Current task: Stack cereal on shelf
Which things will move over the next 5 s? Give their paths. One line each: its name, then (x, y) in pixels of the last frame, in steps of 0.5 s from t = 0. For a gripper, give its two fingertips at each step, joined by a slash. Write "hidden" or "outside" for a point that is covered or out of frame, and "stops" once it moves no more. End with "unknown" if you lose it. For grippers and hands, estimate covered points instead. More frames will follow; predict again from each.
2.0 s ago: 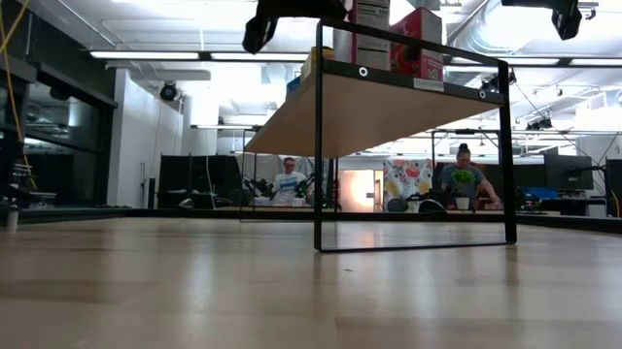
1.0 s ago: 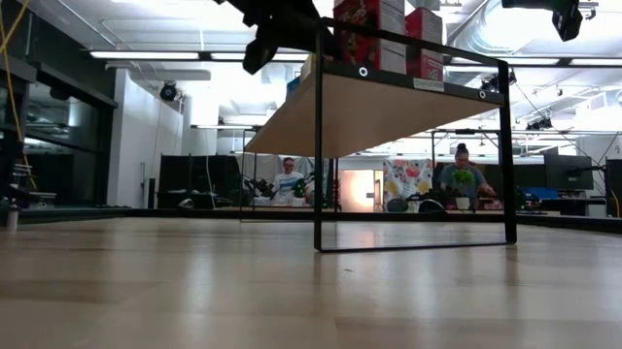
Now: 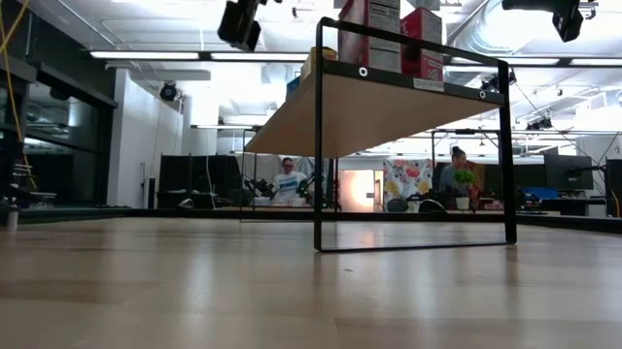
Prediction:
robot's left gripper: outside outside (371, 8)/(371, 8) (369, 20)/(369, 20) (303, 10)/(303, 10) outside outside (306, 1)/(306, 1) (367, 25)/(367, 25) (349, 38)/(349, 38) (350, 44)/(350, 44)
robot's right gripper: (501, 5)/(501, 5) (503, 12)/(503, 12) (504, 14)/(504, 14) (504, 14)/(504, 14) (496, 32)/(496, 32) (470, 52)/(470, 52) (438, 82)/(438, 82) (433, 70)/(433, 70) stops

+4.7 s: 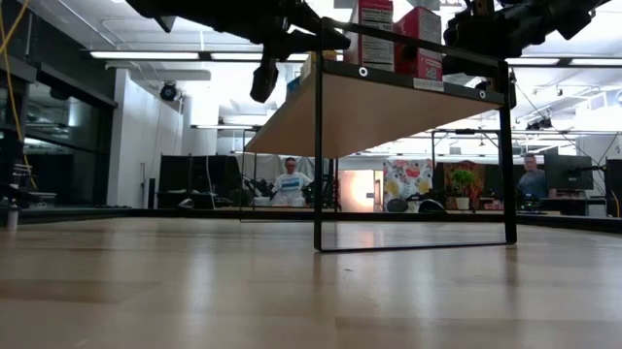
robot's left gripper: (348, 43)/(348, 43) (351, 49)/(351, 49) (354, 42)/(354, 42) (356, 33)/(356, 33) (358, 25)/(358, 25) (358, 23)/(358, 23) (363, 22)/(363, 22) outside outside (174, 38)/(174, 38) (176, 56)/(176, 56)
robot's right gripper: (434, 72)/(434, 72) (433, 73)/(433, 73) (431, 76)/(431, 76) (429, 78)/(429, 78) (427, 82)/(427, 82) (426, 83)/(426, 83) (424, 84)/(424, 84) (432, 43)/(432, 43) outside outside outside

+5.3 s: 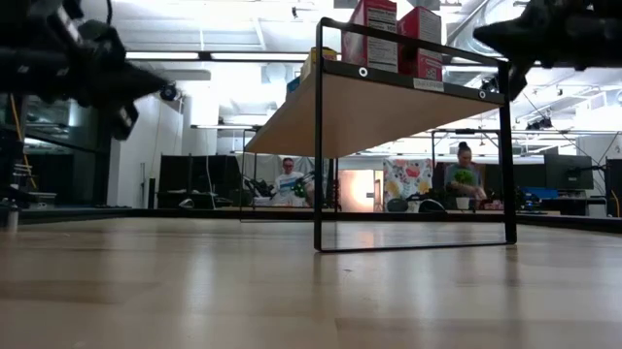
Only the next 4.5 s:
robot's left gripper: (169, 79)/(169, 79) (152, 100)/(152, 100) (150, 76)/(150, 76) (149, 72)/(149, 72) (142, 68)/(142, 68) stops
robot's right gripper: (472, 30)/(472, 30) (469, 74)/(469, 74) (464, 101)/(464, 101) (467, 106)/(467, 106) (473, 93)/(473, 93) (473, 98)/(473, 98) stops

